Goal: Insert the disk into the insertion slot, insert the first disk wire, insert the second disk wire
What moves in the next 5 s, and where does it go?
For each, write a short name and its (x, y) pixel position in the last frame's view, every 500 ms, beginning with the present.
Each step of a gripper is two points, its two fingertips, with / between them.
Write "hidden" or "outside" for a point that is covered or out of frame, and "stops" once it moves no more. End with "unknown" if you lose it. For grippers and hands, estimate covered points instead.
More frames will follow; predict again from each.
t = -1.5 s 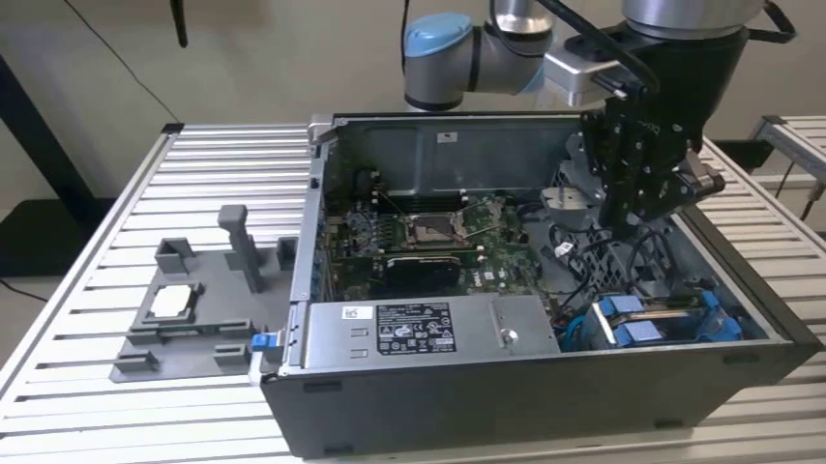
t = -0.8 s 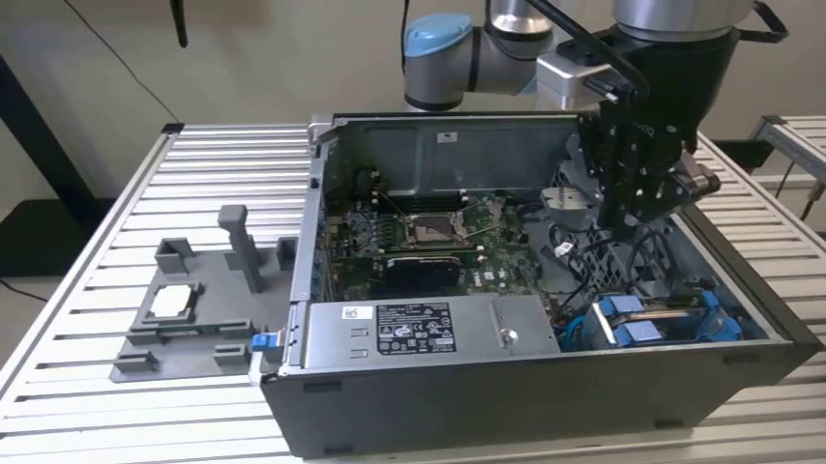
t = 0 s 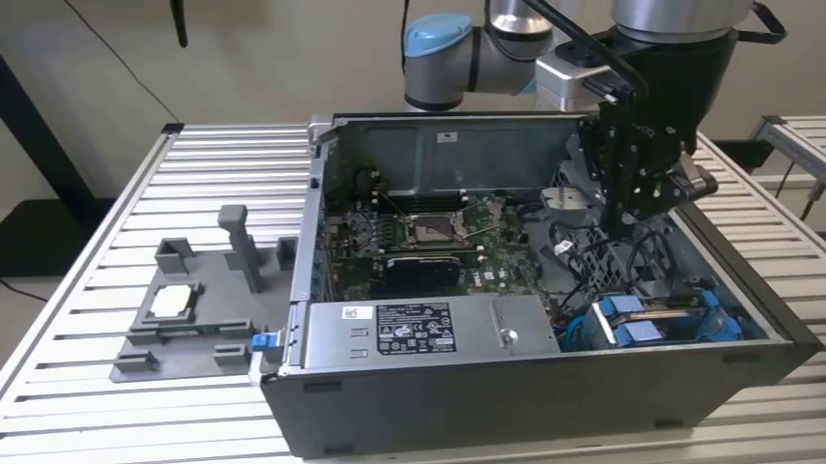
black disk cable: (585, 266) (588, 268) (591, 270) (595, 272) (598, 275) stops
gripper: (611, 231)/(616, 236) (615, 235)/(620, 239) (623, 243)/(628, 247) (632, 250)/(636, 254) (641, 257)/(646, 261) (650, 264)/(655, 268) (654, 267)/(659, 271) (647, 257)/(652, 262) stops

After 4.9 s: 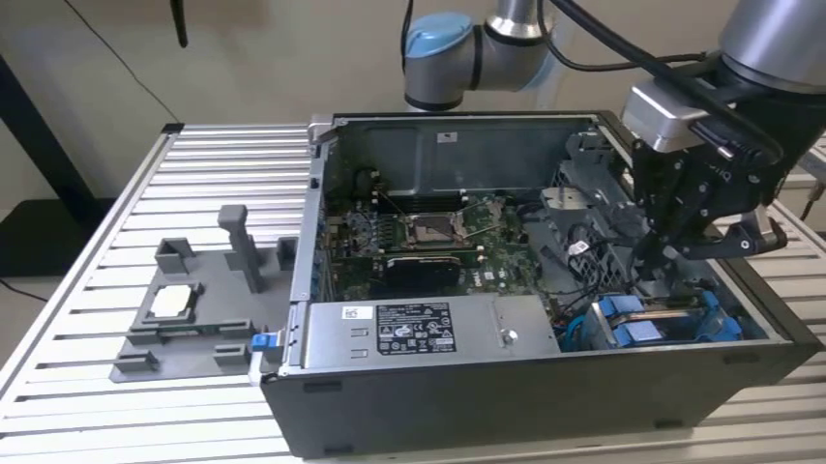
gripper: (646, 259)/(651, 264) (649, 261)/(654, 266) (649, 263)/(654, 268) (652, 268)/(656, 273) (653, 274)/(657, 279) (657, 277)/(661, 283) (657, 278)/(661, 283) (655, 281)/(659, 286) (655, 286)/(659, 292) stops

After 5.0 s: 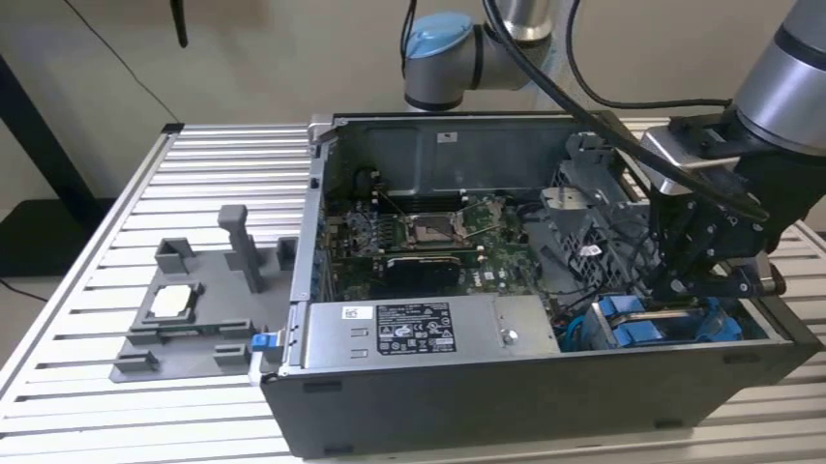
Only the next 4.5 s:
gripper: (655, 290)/(659, 295) (655, 291)/(658, 296) (654, 292)/(657, 298) (654, 294)/(657, 300) (653, 295)/(657, 301) (652, 291)/(660, 303) (657, 286)/(665, 298) (661, 281)/(669, 293) (664, 276)/(672, 288) (667, 272)/(675, 285)

